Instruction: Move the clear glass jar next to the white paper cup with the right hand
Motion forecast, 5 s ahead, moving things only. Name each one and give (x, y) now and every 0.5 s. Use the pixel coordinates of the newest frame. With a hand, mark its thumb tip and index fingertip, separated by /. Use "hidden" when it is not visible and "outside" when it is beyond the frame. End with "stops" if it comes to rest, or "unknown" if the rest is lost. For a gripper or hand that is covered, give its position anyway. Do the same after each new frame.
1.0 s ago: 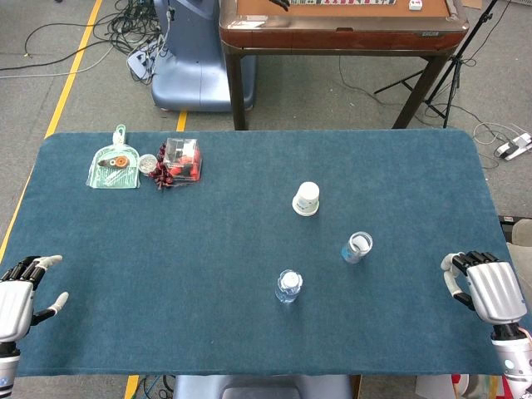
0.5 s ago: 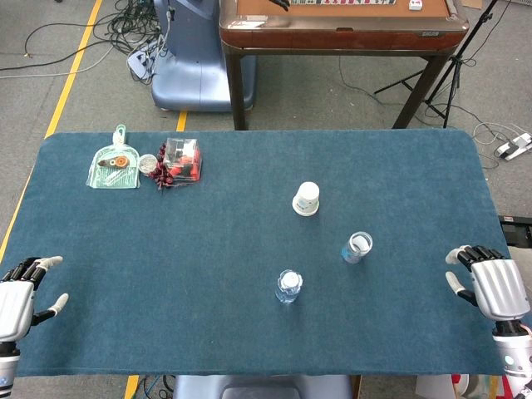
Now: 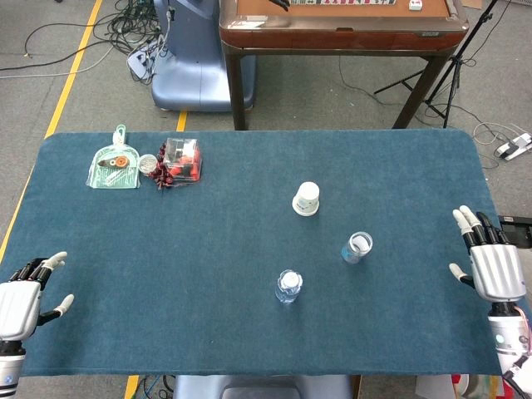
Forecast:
clear glass jar: (357, 248) (357, 248) (357, 248) (353, 248) (345, 248) (330, 248) (317, 249) (311, 249) (311, 249) (308, 247) (302, 243)
left robot hand: (72, 296)/(66, 254) (73, 296)/(66, 253) (71, 297)/(64, 253) (69, 297)/(62, 253) (66, 297)/(59, 253) (64, 296)/(56, 252) stops
right robot hand: (451, 265)/(455, 211) (416, 246)/(409, 196) (388, 247)/(376, 200) (370, 247)/(354, 202) (358, 246)/(339, 203) (343, 245)/(321, 202) (329, 243)/(307, 199) (324, 247)/(303, 203) (324, 256)/(303, 214) (318, 257)/(295, 217) (311, 253)/(285, 213)

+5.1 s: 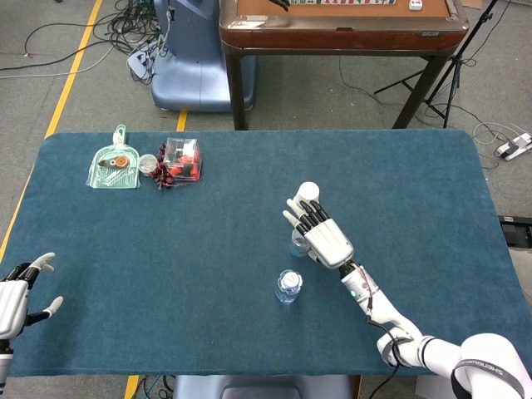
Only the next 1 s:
left robot hand: (61, 298)/(54, 254) (67, 301)/(62, 257) (70, 303)/(66, 261)
right robot hand: (309, 252)/(283, 212) (343, 259)/(318, 215) (435, 283)/(431, 226)

